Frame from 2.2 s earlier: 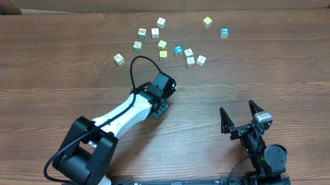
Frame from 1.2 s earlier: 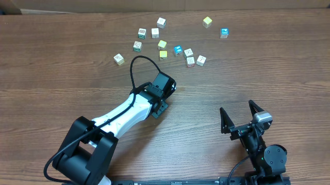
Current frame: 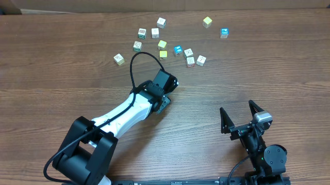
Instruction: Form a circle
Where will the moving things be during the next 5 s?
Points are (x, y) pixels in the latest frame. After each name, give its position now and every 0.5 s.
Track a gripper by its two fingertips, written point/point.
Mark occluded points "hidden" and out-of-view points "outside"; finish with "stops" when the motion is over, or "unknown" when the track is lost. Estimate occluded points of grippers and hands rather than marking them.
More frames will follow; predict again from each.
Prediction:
robot's left gripper: (150, 91)/(161, 101) (160, 94)/(160, 94) (158, 101)/(158, 101) (158, 101)/(158, 101) (160, 102)/(160, 102) (160, 114)/(160, 114) (158, 113)/(158, 113) (156, 113)/(156, 113) stops

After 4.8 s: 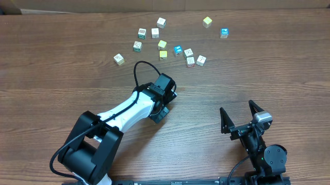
robot's left gripper: (155, 111)/(155, 111) (154, 111)/(154, 111) (154, 110)/(154, 110) (158, 112)/(158, 112) (164, 98)/(164, 98) (161, 98)/(161, 98) stops

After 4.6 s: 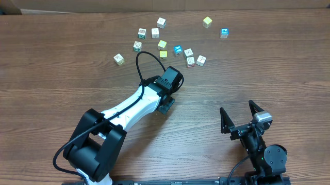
robot's left gripper: (158, 101)/(158, 101) (159, 99)/(159, 99) (159, 101)/(159, 101) (160, 98)/(160, 98) (158, 100)/(158, 100) (158, 101)/(158, 101) (158, 102)/(158, 102) (160, 100)/(160, 100) (158, 100)/(158, 100) (144, 107)/(144, 107) (140, 113)/(141, 113)

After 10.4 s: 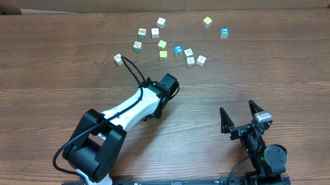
robot's left gripper: (142, 111)/(142, 111) (143, 89)/(143, 89) (136, 65)/(136, 65) (128, 29)/(128, 29) (135, 37)/(157, 29) (174, 49)/(190, 44) (193, 52)/(194, 52) (185, 53)/(197, 52) (185, 55)/(194, 54) (185, 60)/(194, 59) (185, 60)/(193, 60)

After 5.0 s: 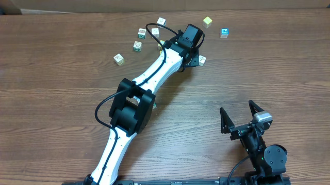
white block with red side: hidden hidden hidden hidden hidden (169, 87) (170, 89) (171, 93) (173, 97) stops
robot's left gripper: (185, 60)/(193, 60) (184, 61)/(194, 61) (185, 62)/(193, 62) (185, 64)/(189, 64) (180, 63)/(185, 63) (167, 86)/(171, 87) (165, 88)/(177, 89) (168, 91)/(178, 92) (170, 94)/(179, 94) (169, 96)/(178, 96) (169, 97)/(180, 97)

